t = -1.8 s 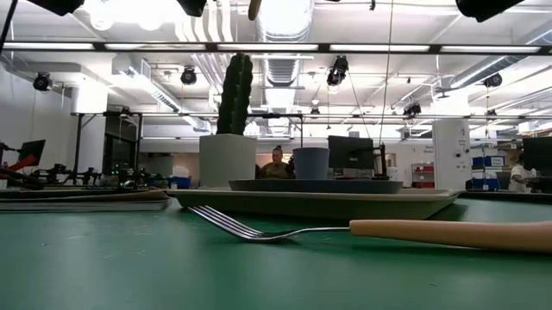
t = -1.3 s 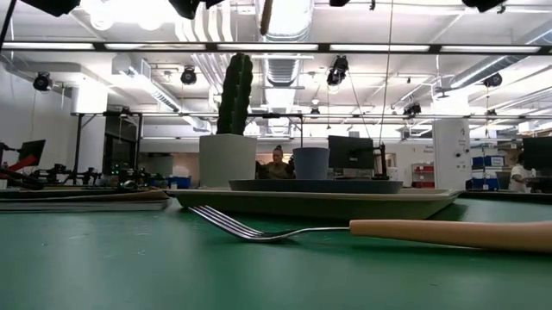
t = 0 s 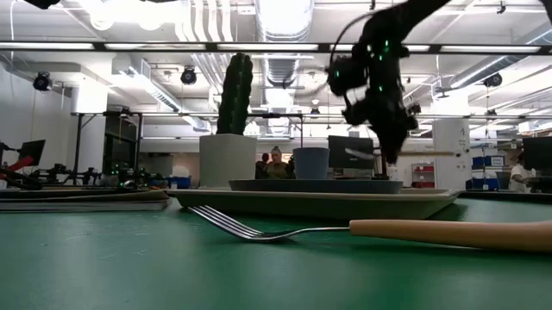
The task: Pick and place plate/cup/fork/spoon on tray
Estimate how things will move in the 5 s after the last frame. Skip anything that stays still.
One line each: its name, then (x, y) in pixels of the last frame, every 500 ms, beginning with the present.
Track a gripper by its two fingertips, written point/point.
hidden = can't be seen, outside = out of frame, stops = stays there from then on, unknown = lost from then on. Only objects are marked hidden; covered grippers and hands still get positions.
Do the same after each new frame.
spoon with wooden handle: (398, 155) (395, 169) (393, 180) hidden hidden hidden hidden hidden hidden hidden hidden
fork with wooden handle: (392, 230) (392, 230) (392, 230) (392, 230) (392, 230) (392, 230) (392, 230) (392, 230) (392, 230) (392, 230) (398, 192)
robot's right gripper: (391, 162)/(392, 163) (392, 186)/(393, 186) (386, 190)/(387, 190) (388, 201)/(389, 200) (387, 180)/(391, 180) (372, 121)/(375, 124) (382, 51)/(380, 63) (401, 80)/(390, 91) (393, 182)/(381, 178) (395, 241)/(384, 230) (385, 259)/(377, 249)

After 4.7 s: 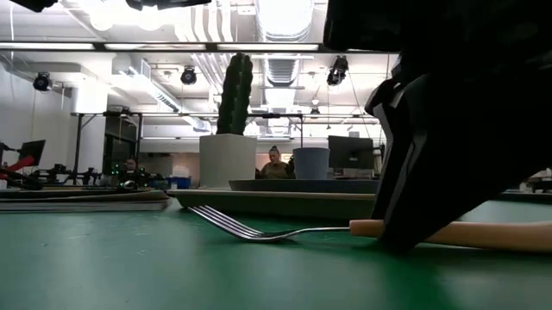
fork with wooden handle: (392, 230) (401, 166) (410, 103) (396, 87) (407, 140) (410, 171) (409, 183) hidden hidden hidden hidden
robot's right gripper: (392, 251)/(382, 239) (384, 260)/(381, 256) (391, 158)/(389, 158) (381, 92)/(381, 92) (389, 149)/(390, 150) (398, 175)/(399, 175) (394, 199)/(394, 199) (393, 201)/(396, 201) (391, 186)/(394, 186) (402, 191)/(402, 191) (399, 196)/(399, 195)

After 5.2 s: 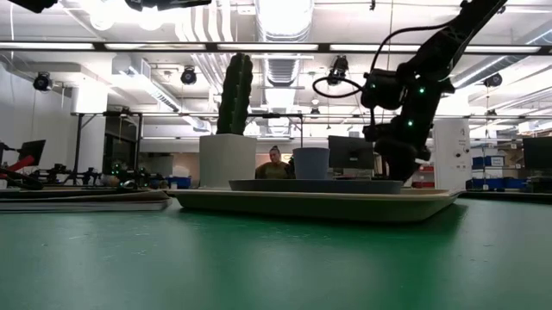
robot's left gripper: outside outside outside outside outside outside (195, 15)/(206, 18) (159, 8)/(154, 7) (111, 30)/(111, 30) (94, 40)/(94, 40) (99, 59)/(99, 59)
robot's right gripper: (391, 193)/(392, 193) (383, 197)/(383, 197) (376, 193)/(376, 193) (376, 202)/(376, 201) (373, 195)/(373, 195) (374, 185)/(374, 185) (369, 116)/(369, 116) (393, 65)/(392, 65) (420, 44)/(420, 44) (441, 41)/(441, 41) (449, 50)/(449, 50)

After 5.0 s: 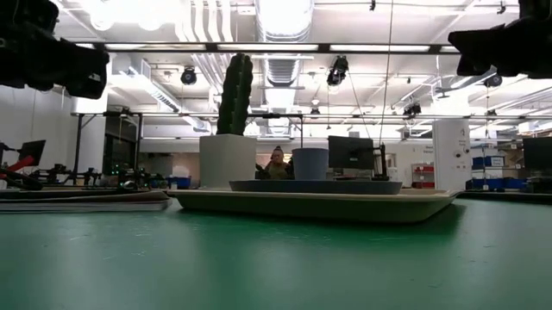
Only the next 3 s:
robot's left gripper: (99, 59)/(99, 59) (101, 81)/(101, 81) (101, 100)/(101, 100) (100, 114)/(100, 114) (99, 125)/(99, 125) (98, 134)/(98, 134) (97, 140)/(97, 140)
robot's right gripper: (449, 50)/(449, 50) (468, 45)/(467, 46) (467, 51)/(466, 51) stops

